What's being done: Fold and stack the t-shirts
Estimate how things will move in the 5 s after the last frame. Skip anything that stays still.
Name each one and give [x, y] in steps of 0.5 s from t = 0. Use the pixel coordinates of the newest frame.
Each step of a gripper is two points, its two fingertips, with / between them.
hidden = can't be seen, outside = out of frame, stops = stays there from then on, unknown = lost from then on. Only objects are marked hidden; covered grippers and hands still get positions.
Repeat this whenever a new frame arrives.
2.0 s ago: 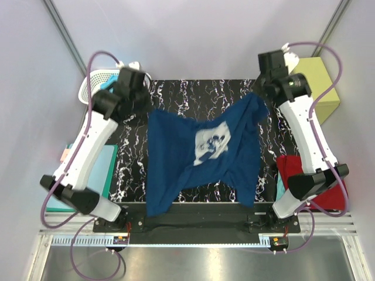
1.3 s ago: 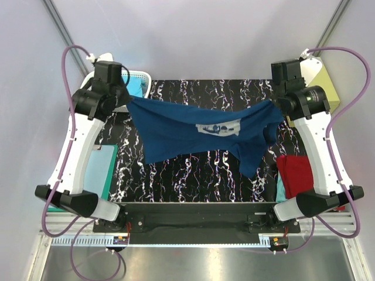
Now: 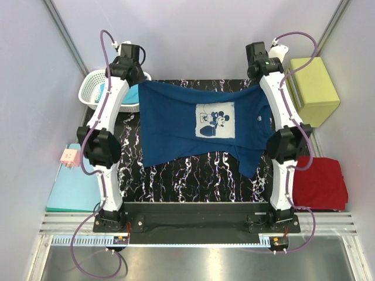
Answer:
dark blue Mickey Mouse t-shirt: [204, 124] [206, 128] [206, 129] [206, 129] [206, 129] [206, 129] [206, 129] [206, 129] [207, 130] [210, 134] [210, 134]
left gripper: [139, 83]/[142, 81] [151, 89]/[154, 88] [152, 100]/[170, 97] [160, 133]/[179, 132] [159, 145]/[179, 144] [156, 147]/[181, 145] [152, 149]/[177, 147] [150, 151]/[175, 149] [148, 154]/[172, 151] [147, 155]/[171, 152] [146, 159]/[170, 156]
right gripper: [256, 84]/[259, 85] [260, 90]/[263, 91] [249, 101]/[264, 105] [242, 133]/[258, 140] [241, 145]/[258, 151] [236, 147]/[252, 151] [234, 146]/[250, 152] [239, 148]/[253, 156] [242, 157]/[255, 165] [249, 176]/[263, 186] [246, 163]/[263, 173]

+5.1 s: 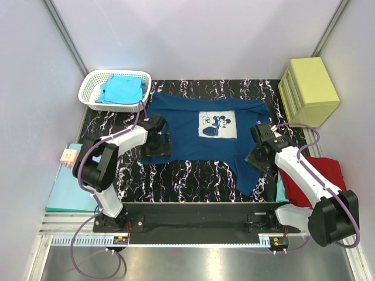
dark blue Mickey Mouse t-shirt: [210, 134] [207, 139] [207, 139] [207, 139] [207, 140] [208, 146] [207, 159] [207, 160] [207, 160] [207, 160] [207, 157]
left gripper: [146, 159]/[170, 157] [145, 173]/[168, 170] [142, 173]/[164, 171] [148, 153]/[172, 149] [150, 156]/[173, 152] [149, 160]/[171, 156] [146, 168]/[169, 164] [149, 135]/[172, 131] [151, 157]/[173, 153] [152, 159]/[174, 154] [152, 160]/[175, 156]
right gripper: [246, 161]/[262, 171] [247, 158]/[263, 167] [245, 153]/[262, 161] [236, 137]/[252, 142] [238, 144]/[252, 149] [239, 152]/[254, 157] [241, 164]/[255, 169] [236, 117]/[250, 121] [227, 137]/[243, 138] [223, 128]/[238, 130] [223, 118]/[238, 119]

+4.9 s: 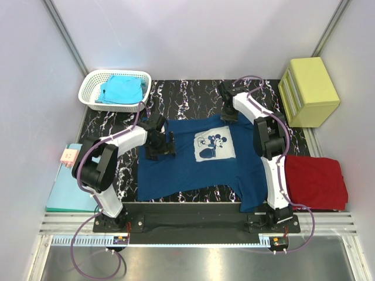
dark blue Mickey Mouse t-shirt: [207, 157] [207, 156] [207, 157] [206, 157] [206, 157] [206, 157] [205, 156] [205, 155] [206, 154] [206, 153] [209, 148]
left gripper: [152, 160]/[175, 156] [153, 160]/[175, 157] [151, 160]/[174, 157] [151, 150]/[175, 147] [155, 134]/[178, 129] [156, 128]/[178, 124] [156, 123]/[178, 119] [151, 122]/[174, 117] [148, 130]/[171, 126] [149, 155]/[172, 152] [151, 155]/[174, 152]
right gripper: [221, 120]/[237, 122] [227, 110]/[242, 111] [229, 104]/[242, 106] [227, 111]/[243, 114] [232, 144]/[249, 146] [230, 152]/[247, 153] [229, 153]/[246, 155] [224, 139]/[241, 141] [219, 128]/[235, 130] [214, 124]/[229, 126] [216, 116]/[231, 118]

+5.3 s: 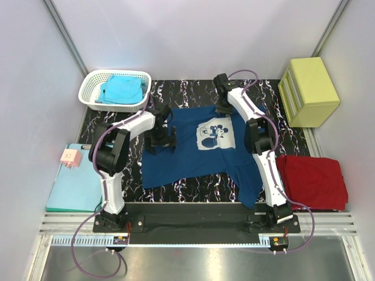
left gripper: [151, 153]/[175, 150] [152, 131]/[176, 128] [157, 144]/[180, 142] [157, 144]/[180, 142] [157, 127]/[179, 126] [158, 104]/[178, 101] [159, 114]/[181, 110] [157, 112]/[179, 108] [153, 110]/[175, 106] [166, 129]/[188, 128] [154, 165]/[174, 163]
right gripper: [216, 112]/[231, 115] [225, 112]/[242, 115] [232, 144]/[249, 147] [232, 152]/[250, 155] [231, 149]/[249, 153] [232, 134]/[250, 139] [237, 135]/[256, 142] [239, 143]/[259, 150] [241, 149]/[262, 154] [244, 163]/[263, 169] [225, 179]/[243, 183]

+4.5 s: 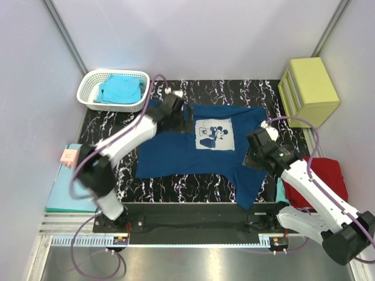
left gripper: [169, 132]/[191, 132] [152, 169]/[172, 167] [153, 170]/[173, 169] [154, 172]/[175, 170] [155, 173]/[176, 172] [156, 173]/[177, 173] [157, 173]/[177, 173] [157, 174]/[178, 174] [157, 175]/[177, 175] [155, 176]/[176, 176] [153, 177]/[174, 177]
right gripper: [244, 164]/[263, 172] [223, 181]/[240, 184] [221, 187]/[238, 190] [219, 193]/[236, 196] [217, 198]/[234, 201] [221, 199]/[238, 202] [222, 200]/[238, 203] [224, 200]/[238, 203] [226, 197]/[237, 200] [227, 193]/[235, 195] [228, 188]/[234, 191]

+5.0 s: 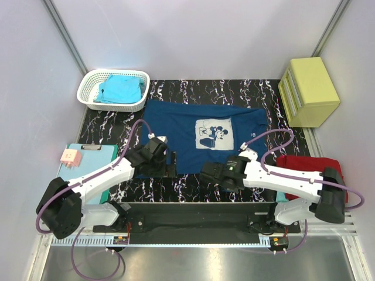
left gripper: [154, 177]/[175, 177] [147, 177]/[166, 174] [139, 178]/[157, 172] [131, 179]/[148, 170] [131, 180]/[146, 171] [133, 179]/[148, 170] [131, 178]/[146, 170] stops
right gripper: [227, 188]/[234, 191] [231, 187]/[237, 190] [235, 186]/[241, 189] [239, 185]/[245, 188] [242, 186]/[247, 189] [240, 186]/[245, 189] stops

